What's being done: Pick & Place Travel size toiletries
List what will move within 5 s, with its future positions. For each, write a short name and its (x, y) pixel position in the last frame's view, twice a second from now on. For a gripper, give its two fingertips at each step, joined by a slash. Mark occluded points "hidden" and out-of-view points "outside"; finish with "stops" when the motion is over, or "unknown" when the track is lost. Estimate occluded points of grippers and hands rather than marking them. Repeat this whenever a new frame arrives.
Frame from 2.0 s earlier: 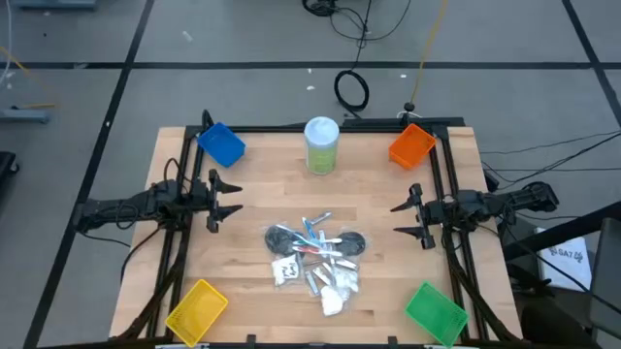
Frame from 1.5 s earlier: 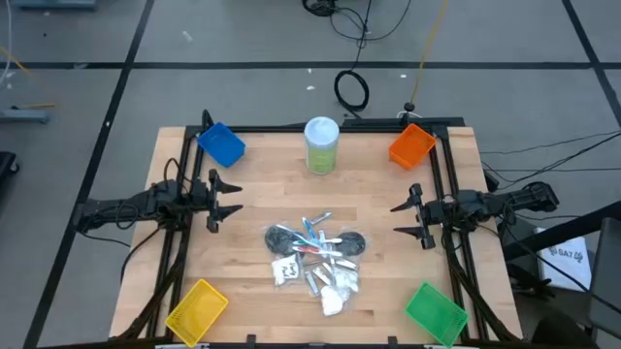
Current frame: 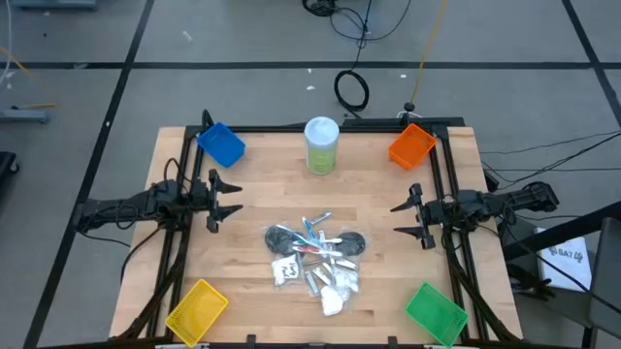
robot's right gripper: (391, 231)/(388, 215) (391, 231)/(388, 215) (391, 231)/(388, 215) (391, 231)/(388, 215) (396, 226)/(391, 210) (401, 221)/(396, 205) (390, 197)/(392, 182) (346, 223)/(349, 207) (334, 245)/(334, 230) (335, 249)/(335, 235) (334, 245)/(334, 239)

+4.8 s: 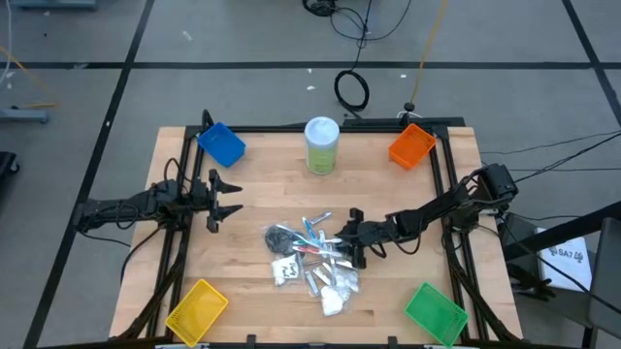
teal and white toothbrush: (317, 241) (319, 243) (324, 234) (323, 216) (310, 196) (285, 181) (280, 170) (278, 167) (278, 167) (258, 156) (218, 134)
light blue wrapped toothbrush: (299, 237) (299, 236) (300, 229) (301, 223) stops
robot's left gripper: (244, 190)/(244, 206) (244, 190)/(244, 206) (244, 191)/(244, 207) (243, 189)/(243, 205) (239, 184)/(239, 201) (242, 170)/(244, 184) (256, 162)/(260, 180) (282, 163)/(285, 182) (282, 157)/(284, 168) (260, 140)/(260, 140) (218, 129)/(218, 129)
robot's right gripper: (335, 247)/(335, 237) (333, 242)/(333, 240) (339, 238)/(339, 236) (341, 216)/(341, 214) (322, 200)/(323, 198) (298, 186)/(298, 184) (294, 173)/(295, 171) (293, 172)/(294, 170) (292, 173)/(293, 171) (293, 169)/(298, 158) (304, 167)/(310, 153)

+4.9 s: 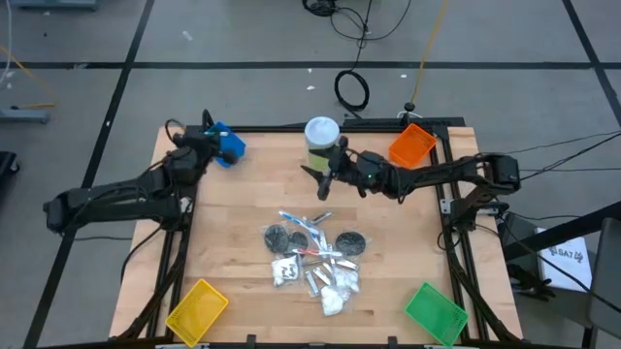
teal and white toothbrush: (218, 134) hidden hidden (222, 148) stops
light blue wrapped toothbrush: (301, 223) (301, 223) (301, 223) (301, 223) (301, 224) (301, 225) (295, 225) (302, 187) (303, 156) (296, 160) (296, 162)
robot's left gripper: (218, 127)/(219, 127) (218, 134)/(220, 134) (216, 135)/(225, 136) (224, 123)/(241, 128) (265, 147)/(276, 159) (268, 146)/(280, 162) (268, 147)/(280, 162) (280, 158)/(285, 177) (280, 148)/(285, 167) (293, 147)/(295, 167) (293, 151)/(293, 164)
robot's right gripper: (302, 166)/(308, 152) (306, 168)/(312, 154) (307, 171)/(313, 157) (310, 196)/(313, 181) (311, 235)/(312, 221) (313, 234)/(314, 225) (311, 229)/(311, 224) (315, 192)/(316, 188) (318, 168)/(321, 164) (312, 173)/(314, 169) (312, 173)/(314, 169)

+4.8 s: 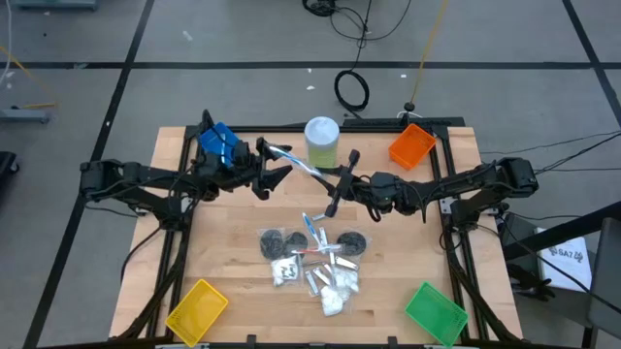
light blue wrapped toothbrush: (296, 161) (297, 163) (276, 141) (233, 133) (215, 136) (215, 142) stops
robot's left gripper: (293, 148)/(293, 166) (292, 152)/(292, 153) (274, 133)/(274, 133) (230, 123)/(230, 124) (215, 123)/(215, 123) (214, 127)/(222, 126) (215, 127)/(233, 127) (210, 124)/(225, 123) (253, 146)/(262, 157) (279, 162)/(286, 179) (286, 171)/(293, 187)
robot's right gripper: (312, 173)/(314, 169) (312, 176)/(314, 171) (311, 195)/(317, 179) (320, 208)/(326, 188) (321, 208)/(327, 188) (321, 208)/(327, 188) (322, 209)/(329, 189) (323, 209)/(329, 189) (319, 236)/(320, 216) (328, 257)/(327, 237) (333, 259)/(332, 245)

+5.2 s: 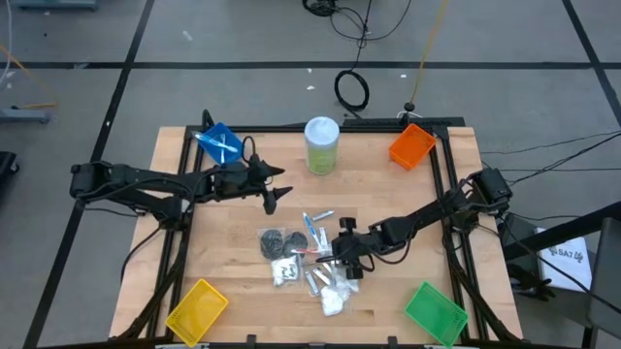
red and white toothbrush: (316, 252) (313, 239) (323, 189) (299, 187) (294, 182) (284, 168) (232, 133) (226, 132) (220, 131) (220, 135) (221, 137)
robot's left gripper: (286, 171)/(293, 187) (291, 173)/(295, 190) (296, 167)/(297, 187) (299, 174)/(298, 194) (299, 179)/(299, 189) (286, 153)/(287, 154) (239, 123)/(240, 123) (221, 123)/(222, 123) (218, 128)/(222, 127) (214, 128)/(231, 127) (256, 143)/(265, 156)
robot's right gripper: (333, 255)/(332, 247) (336, 238)/(335, 234) (342, 194)/(343, 190) (312, 187)/(314, 183) (310, 184)/(312, 181) (314, 201)/(317, 189) (340, 221)/(343, 199) (346, 212)/(351, 193) (346, 213)/(351, 194) (346, 216)/(351, 197) (327, 235)/(329, 216)

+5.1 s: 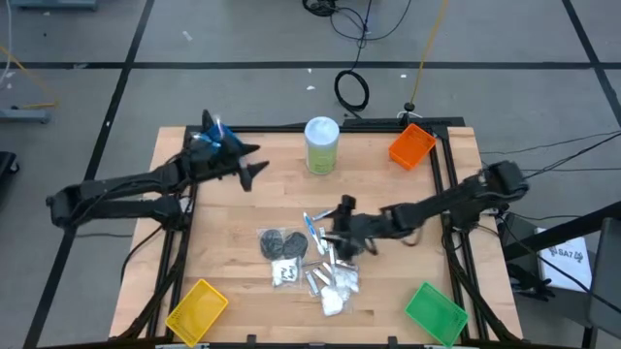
blue and white toothbrush: (313, 233) (313, 233) (312, 231) (310, 233) (307, 238) (321, 211) (337, 181) (333, 178) (324, 181) (318, 184) (317, 186)
robot's left gripper: (262, 147)/(270, 162) (265, 150)/(274, 166) (265, 150)/(274, 166) (265, 150)/(274, 166) (266, 149)/(274, 165) (266, 148)/(274, 165) (266, 149)/(274, 165) (269, 151)/(276, 169) (297, 169)/(297, 190) (324, 172)/(324, 193) (325, 176)/(325, 190)
robot's right gripper: (320, 238)/(322, 219) (312, 256)/(315, 238) (320, 250)/(323, 237) (323, 245)/(324, 239) (322, 243)/(323, 239) (335, 216)/(336, 213) (353, 186)/(355, 184) (339, 183)/(340, 180) (325, 188)/(325, 184) (320, 193)/(320, 189) (320, 195)/(320, 191)

